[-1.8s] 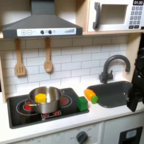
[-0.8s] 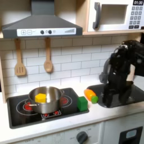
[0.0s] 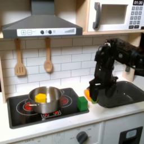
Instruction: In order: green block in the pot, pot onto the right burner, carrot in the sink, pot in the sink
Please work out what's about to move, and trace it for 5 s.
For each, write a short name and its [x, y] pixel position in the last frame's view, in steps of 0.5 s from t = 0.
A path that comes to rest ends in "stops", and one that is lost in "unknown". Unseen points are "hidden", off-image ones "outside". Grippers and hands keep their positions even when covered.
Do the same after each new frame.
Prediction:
gripper: [101, 95] [96, 93] [92, 91] [88, 91] [85, 92] [86, 93] [86, 96] [84, 100] [83, 102] [82, 104] [83, 103]

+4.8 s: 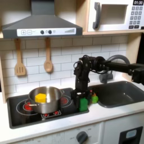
green block: [83, 104] [83, 103] [82, 97] [77, 88] [73, 79] [66, 81] [60, 83] [55, 87] [50, 97] stops
gripper: [82, 103] [83, 103] [82, 96] [79, 84] [71, 78] [62, 79] [56, 82] [55, 83] [52, 85] [49, 86] [45, 87]

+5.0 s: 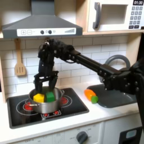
gripper: [45, 87] [42, 89] [39, 92] [42, 96] [42, 94] [40, 93] [40, 94] [40, 95] [41, 96] [41, 97] [43, 97]

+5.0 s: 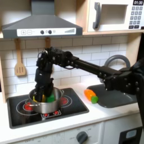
green block: [50, 98] [50, 98] [50, 98] [49, 97] [45, 98] [34, 100] [37, 98] [45, 95] [45, 95] [54, 94] [56, 94]
steel pot: [46, 100] [46, 100] [46, 100] [45, 100] [42, 101] [35, 103] [38, 102] [48, 98] [49, 98] [56, 97] [58, 97]
yellow block: [39, 99] [39, 99] [39, 99] [38, 99] [35, 101] [30, 104] [34, 103] [44, 99] [45, 99] [52, 98] [54, 98]
gripper: [43, 97] [46, 95] [46, 91] [42, 93] [43, 98] [43, 100] [45, 98] [55, 91] [56, 93] [64, 96] [67, 95]

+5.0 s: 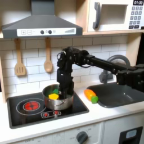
green block: [56, 94] [61, 94] [64, 94] [70, 94] [72, 94] [72, 94] [72, 94] [72, 94] [72, 94] [72, 94] [71, 94]
steel pot: [58, 97] [63, 97] [66, 97] [71, 97] stops
yellow block: [54, 98] [58, 97] [61, 98] [66, 97] stops
gripper: [67, 95] [72, 95] [75, 95] [79, 94] [79, 90] [77, 87] [82, 85] [89, 85] [94, 86] [97, 89] [97, 91]

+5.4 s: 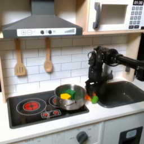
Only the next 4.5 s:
green block: [70, 94] [68, 94] [67, 94] stops
steel pot: [70, 97] [68, 97] [67, 97] stops
toy carrot: [91, 96] [91, 96] [91, 96] [91, 96] [88, 94] [88, 94] stops
gripper: [95, 92] [92, 92] [92, 94] [93, 95] [93, 94] [94, 93] [91, 89] [91, 85] [92, 87] [91, 90]

